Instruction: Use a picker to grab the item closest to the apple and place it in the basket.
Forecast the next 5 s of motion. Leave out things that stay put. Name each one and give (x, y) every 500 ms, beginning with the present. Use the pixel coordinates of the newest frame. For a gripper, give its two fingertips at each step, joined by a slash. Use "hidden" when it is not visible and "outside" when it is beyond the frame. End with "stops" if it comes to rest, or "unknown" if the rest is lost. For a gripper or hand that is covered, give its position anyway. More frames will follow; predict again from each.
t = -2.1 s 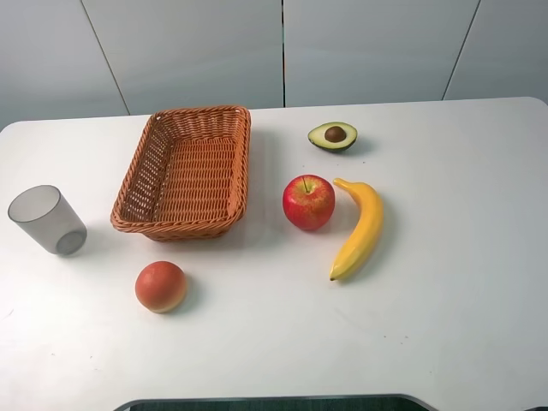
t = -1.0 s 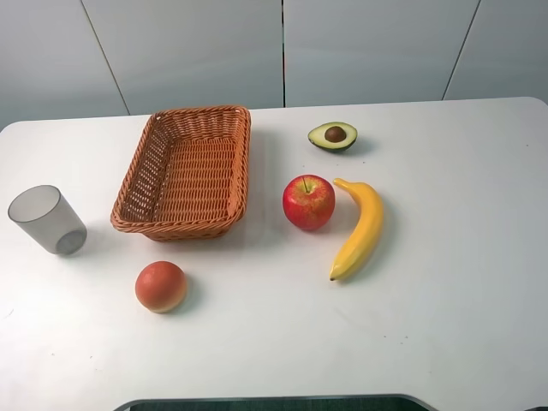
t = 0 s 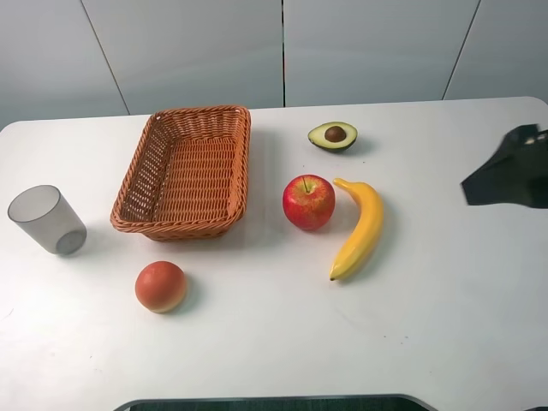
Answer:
yellow banana: (365, 227) (365, 227) (365, 227) (365, 227) (365, 227) (368, 228) (376, 225) (387, 211) (375, 164) (282, 125) (212, 106)
black robot gripper: (467, 203)/(546, 214) (410, 209)/(484, 215) (354, 216)/(421, 216) (342, 226)/(406, 226) (344, 236)/(406, 238) (353, 234)/(396, 235) (365, 229)/(394, 229) (376, 216)/(407, 216) (361, 167)/(398, 163) (269, 130)/(302, 124) (198, 114)/(228, 111)

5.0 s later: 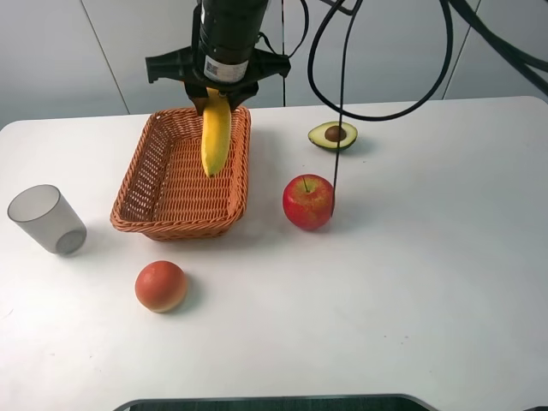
yellow banana: (214, 107) (186, 97) (192, 121) (202, 144) (212, 162) stops
black robot gripper: (200, 115)/(230, 111) (178, 107)/(207, 105) (183, 130)/(211, 128) (179, 143)/(218, 138) (179, 122)/(242, 114) (258, 109)/(325, 101) (387, 127)/(454, 120) (480, 140)/(546, 133) outside outside outside

